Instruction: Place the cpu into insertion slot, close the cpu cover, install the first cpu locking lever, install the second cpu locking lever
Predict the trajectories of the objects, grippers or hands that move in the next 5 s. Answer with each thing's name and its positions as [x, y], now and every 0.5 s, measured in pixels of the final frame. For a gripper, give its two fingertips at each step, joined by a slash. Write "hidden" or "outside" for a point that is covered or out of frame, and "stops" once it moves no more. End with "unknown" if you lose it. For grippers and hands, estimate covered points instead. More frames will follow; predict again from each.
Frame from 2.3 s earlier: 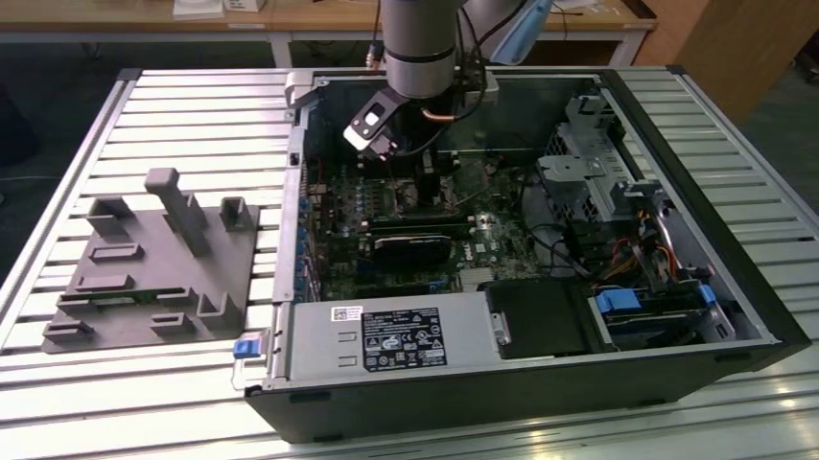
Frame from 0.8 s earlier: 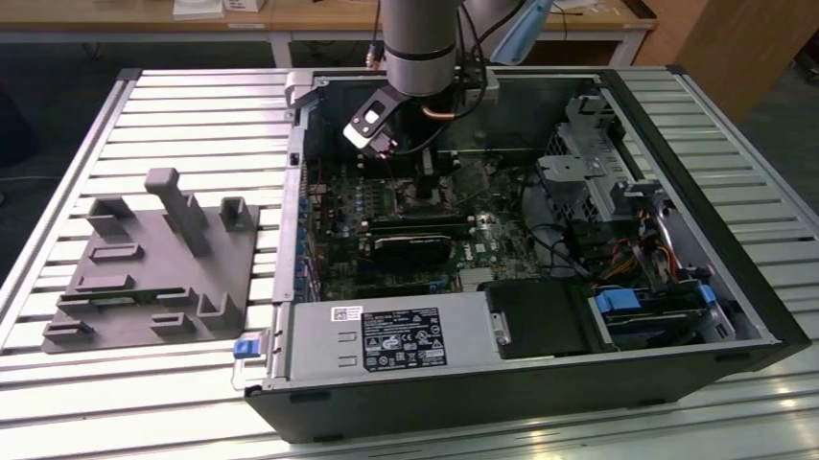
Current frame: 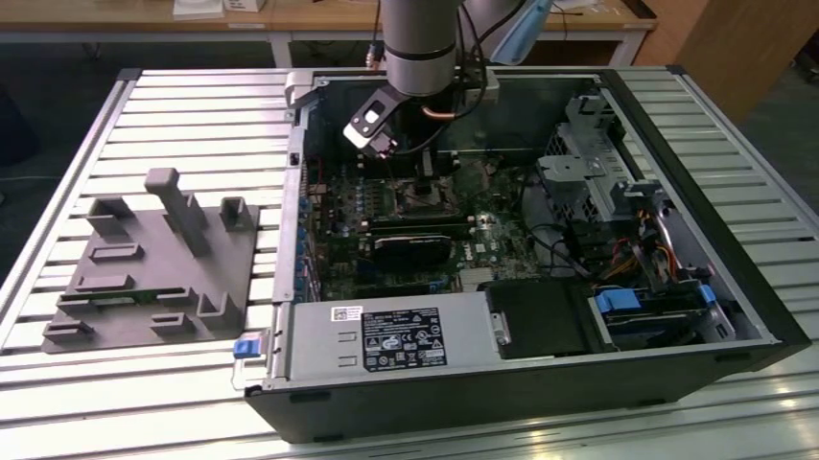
gripper: [424, 201]/[424, 200] [424, 201]/[424, 201] [425, 202]/[425, 202] [425, 203]/[425, 203] [424, 204]/[424, 204] [424, 204]/[424, 204] [425, 202]/[425, 202] [425, 198]/[425, 197] [426, 191]/[426, 190] [427, 182]/[427, 182] [428, 176]/[428, 175]

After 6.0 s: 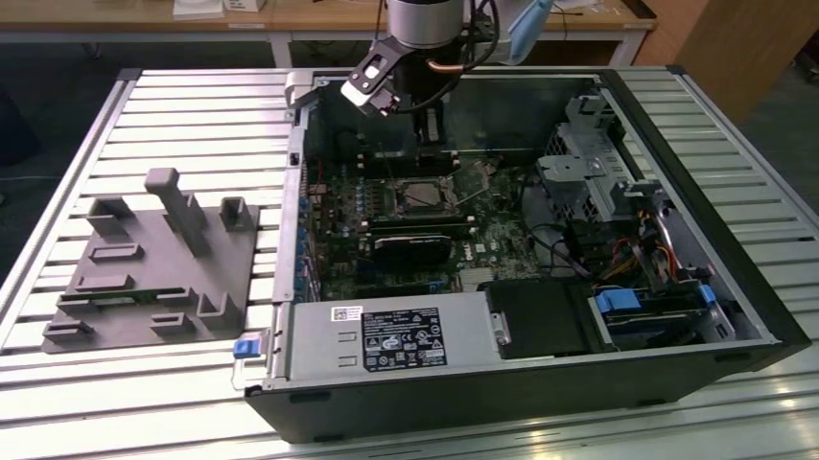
gripper: [428, 175]/[428, 175] [428, 175]/[428, 175] [431, 175]/[431, 174] [434, 174]/[434, 174] [439, 174]/[439, 174] [446, 174]/[446, 173] [455, 173]/[455, 173] [464, 172]/[464, 172] [475, 172]/[475, 171] [486, 171]/[486, 171] [496, 170]/[496, 170]

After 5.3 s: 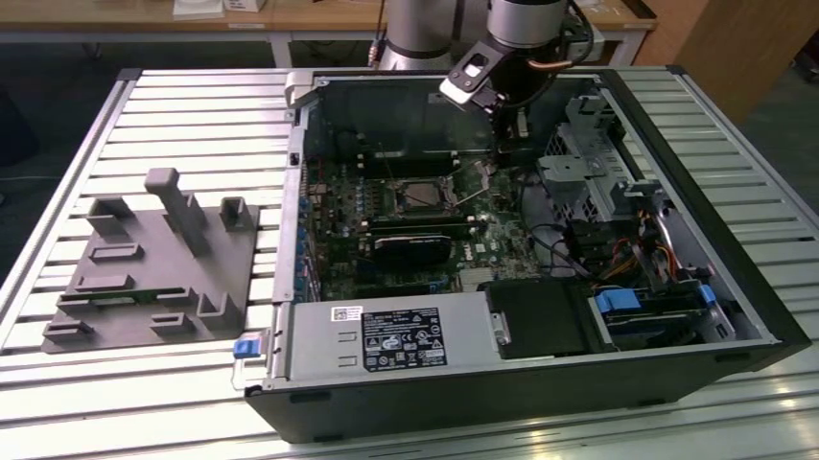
gripper: [500, 170]/[500, 170] [501, 170]/[501, 170] [501, 171]/[501, 171] [501, 174]/[501, 173] [500, 176]/[500, 176] [501, 178]/[501, 178] [499, 181]/[498, 181] [496, 184]/[496, 184] stops

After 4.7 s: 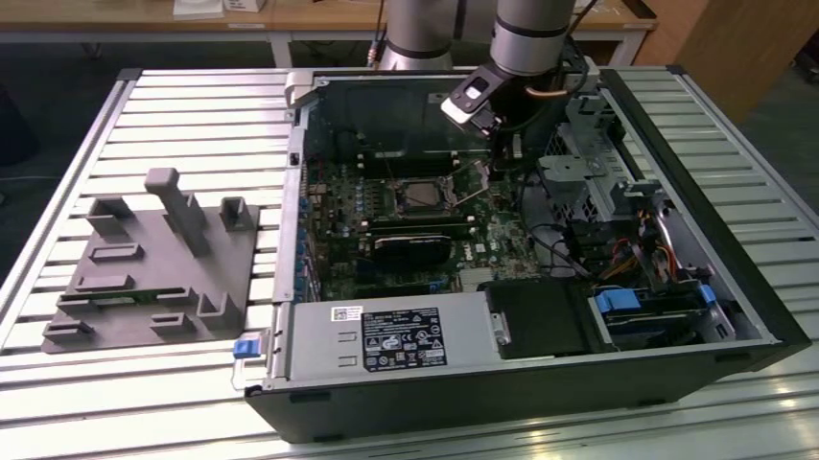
metal CPU socket cover: [467, 183] [466, 182] [466, 181] [465, 181] [463, 180] [462, 179] [459, 178] [456, 177] [452, 176] [444, 181] [436, 185]
gripper: [494, 186]/[494, 186] [492, 186]/[492, 186] [490, 186]/[490, 186] [488, 186]/[488, 186] [485, 186]/[485, 186] [482, 186]/[481, 186] [477, 187]/[477, 186] [472, 187]/[472, 187] [465, 187]/[465, 187] [458, 188]/[458, 187] [453, 188]/[453, 188]

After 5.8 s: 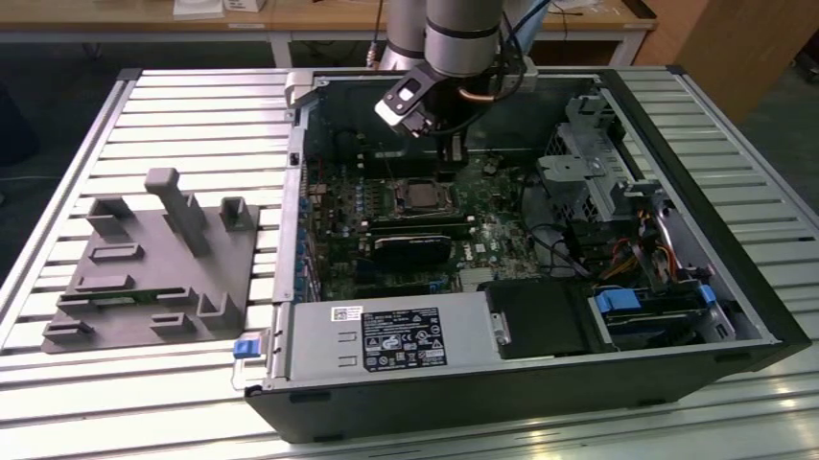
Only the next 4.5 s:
gripper: [444, 189]/[444, 188] [436, 190]/[436, 189] [429, 191]/[429, 190] stops

